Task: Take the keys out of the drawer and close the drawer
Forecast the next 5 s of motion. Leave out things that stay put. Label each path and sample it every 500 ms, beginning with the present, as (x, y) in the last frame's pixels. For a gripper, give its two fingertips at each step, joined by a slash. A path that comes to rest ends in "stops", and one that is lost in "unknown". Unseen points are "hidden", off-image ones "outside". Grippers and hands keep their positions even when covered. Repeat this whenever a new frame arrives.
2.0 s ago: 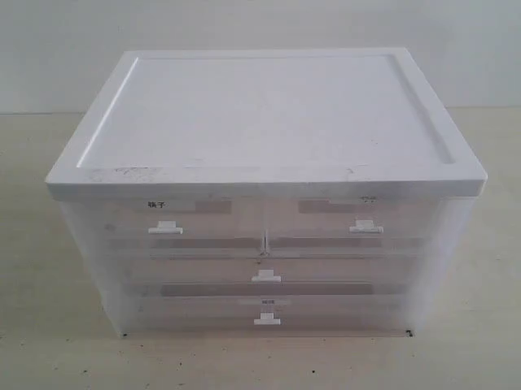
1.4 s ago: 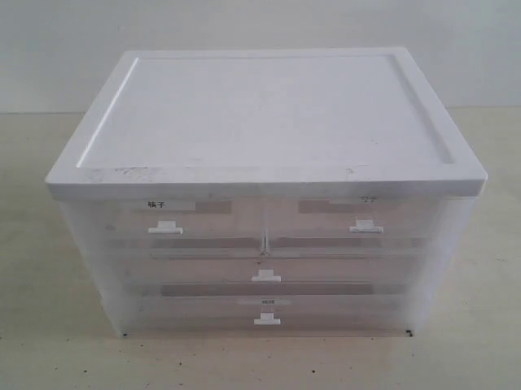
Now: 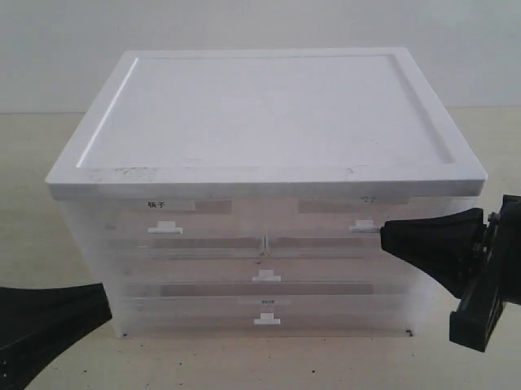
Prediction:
wide translucent drawer: (265, 236) (265, 236) (265, 236) (265, 236) (265, 236) (264, 230) (264, 239) (265, 266) (265, 277) stops
robot's left gripper: (106, 296)/(108, 301) (236, 315)/(239, 327) (274, 281)/(278, 327) (261, 275)/(263, 299) (271, 269)/(273, 291) (261, 269)/(261, 274) (265, 292)/(265, 296) (268, 333)/(268, 338) outside (284, 384)/(286, 388) (282, 296)/(293, 333)

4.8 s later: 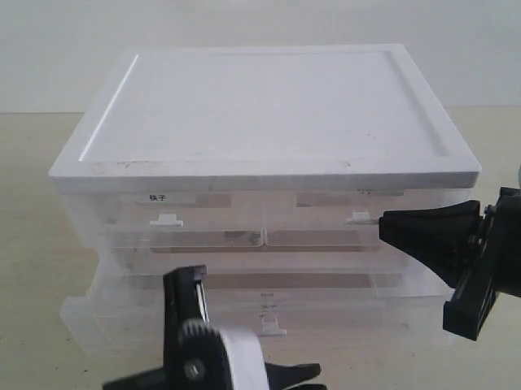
white plastic drawer cabinet: (264, 182) (264, 182) (264, 183) (264, 186) (260, 194) (258, 194) (257, 195) (257, 195) (255, 190) stops
wide translucent drawer: (265, 277) (265, 277) (266, 279) (268, 288) (270, 310) (269, 329) (269, 340) (269, 340) (261, 336) stops
robot's left gripper: (309, 376)/(312, 384) (271, 285)/(285, 370) (270, 303)/(278, 339) (279, 328)/(280, 337) (284, 356)/(285, 365) outside (265, 373)/outside (243, 295)/(272, 355) (131, 273)/(155, 289) (102, 273)/(121, 288) (92, 275)/(94, 280)

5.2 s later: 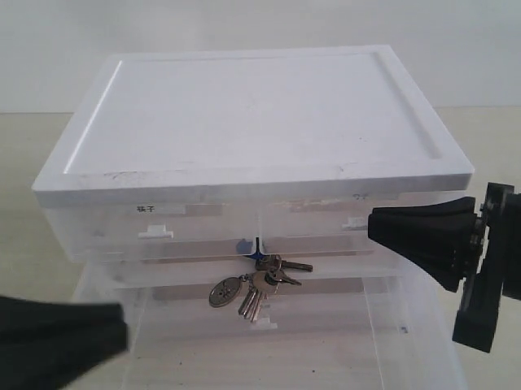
robot's left gripper: (126, 324)/(128, 333) (293, 290)/(303, 327) (302, 284)/(311, 308) (159, 198)/(172, 221) outside outside outside outside outside outside outside
robot's right gripper: (370, 221)/(370, 221) (369, 224)/(369, 224) (362, 245)/(362, 245) (445, 145)/(445, 145) (481, 132)/(481, 132) stops

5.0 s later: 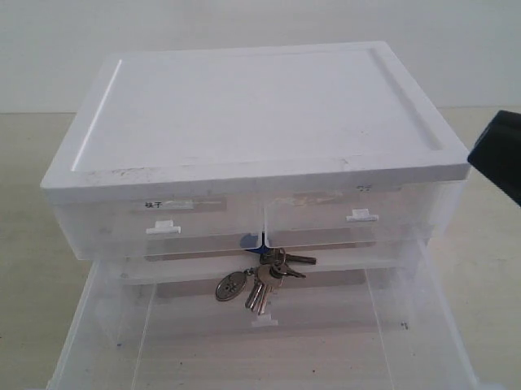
robot's right gripper: (480, 134)/(480, 134) (480, 134)/(480, 134) (480, 134)/(480, 134) (480, 134)/(480, 134) (514, 87)/(514, 87) (483, 128)/(483, 128) outside outside outside (377, 230)/(381, 224) (260, 315)/(286, 278)

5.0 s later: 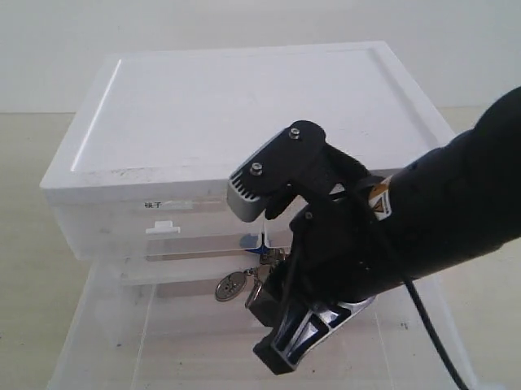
white plastic drawer cabinet: (256, 184) (256, 181) (256, 177) (257, 176) (258, 172) (257, 170) (257, 170) (257, 170) (257, 171) (257, 175) (256, 179)
wide translucent drawer: (263, 330) (267, 325) (270, 321) (272, 318) (276, 312) (277, 307) (277, 307) (277, 307) (278, 310) (281, 319) (283, 323)
bunch of keys with blue fob: (264, 273) (266, 268) (268, 263) (269, 262) (271, 258) (271, 256) (268, 257) (266, 259) (267, 267) (269, 284) (274, 298)
robot's right gripper: (260, 315)/(286, 278) (257, 301)/(297, 263) (257, 322)/(305, 290) (224, 305)/(273, 278) (234, 283)/(283, 262) (265, 280)/(279, 274) (286, 296)/(286, 296) (248, 275)/(289, 254) (238, 288)/(293, 267) (246, 283)/(247, 283) (292, 291)/(293, 290)

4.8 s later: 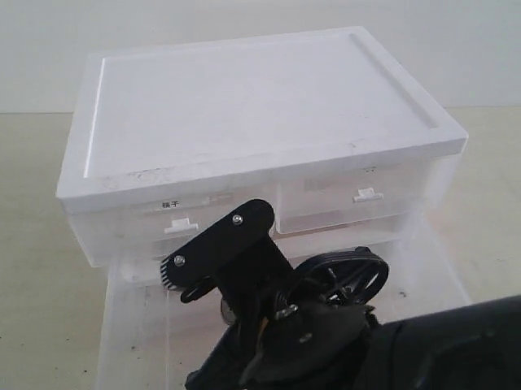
white plastic drawer cabinet: (257, 178) (255, 180) (255, 180) (253, 178) (247, 169) (239, 157) stops
wide translucent drawer: (282, 323) (283, 323) (283, 323) (282, 319) (273, 304) (259, 286) stops
bunch of keys with blue fob: (271, 294) (278, 303) (278, 304) (277, 301) (268, 288) (253, 269) (253, 269) (248, 267) (237, 265) (241, 296) (256, 348)
robot's right gripper: (274, 303)/(275, 302) (302, 245)/(302, 244) (245, 287)/(311, 249) (216, 278)/(275, 260) (163, 245)/(222, 232) (169, 209)/(228, 200) (207, 256)/(263, 241) (222, 264)/(245, 257) (213, 262)/(232, 253) (231, 197)/(251, 187) (180, 310)/(208, 284)

